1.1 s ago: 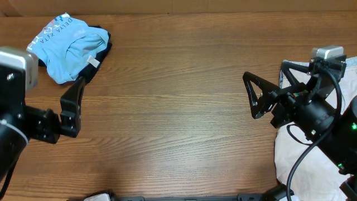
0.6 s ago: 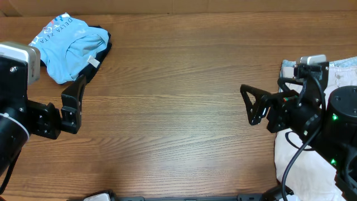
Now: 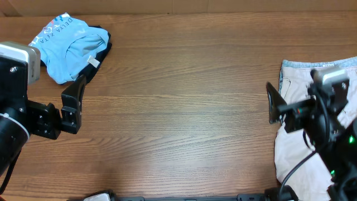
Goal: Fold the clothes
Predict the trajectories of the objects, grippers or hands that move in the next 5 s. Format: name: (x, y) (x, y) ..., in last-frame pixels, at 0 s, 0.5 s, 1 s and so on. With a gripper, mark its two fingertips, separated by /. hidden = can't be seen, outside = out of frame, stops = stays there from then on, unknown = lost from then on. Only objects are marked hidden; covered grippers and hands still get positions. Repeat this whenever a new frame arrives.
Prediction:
robot's left gripper: (27, 62)/(82, 76) (27, 62)/(82, 76) (27, 62)/(82, 76) (27, 62)/(82, 76) (27, 62)/(82, 76) (15, 68)/(70, 76) (28, 62)/(78, 70) (75, 92)/(116, 102) (92, 111)/(126, 118) (101, 116)/(131, 122) (101, 116)/(131, 122)
robot's right gripper: (268, 85)/(309, 71) (251, 117)/(283, 106) (243, 121)/(273, 109) (241, 123)/(270, 110) stops

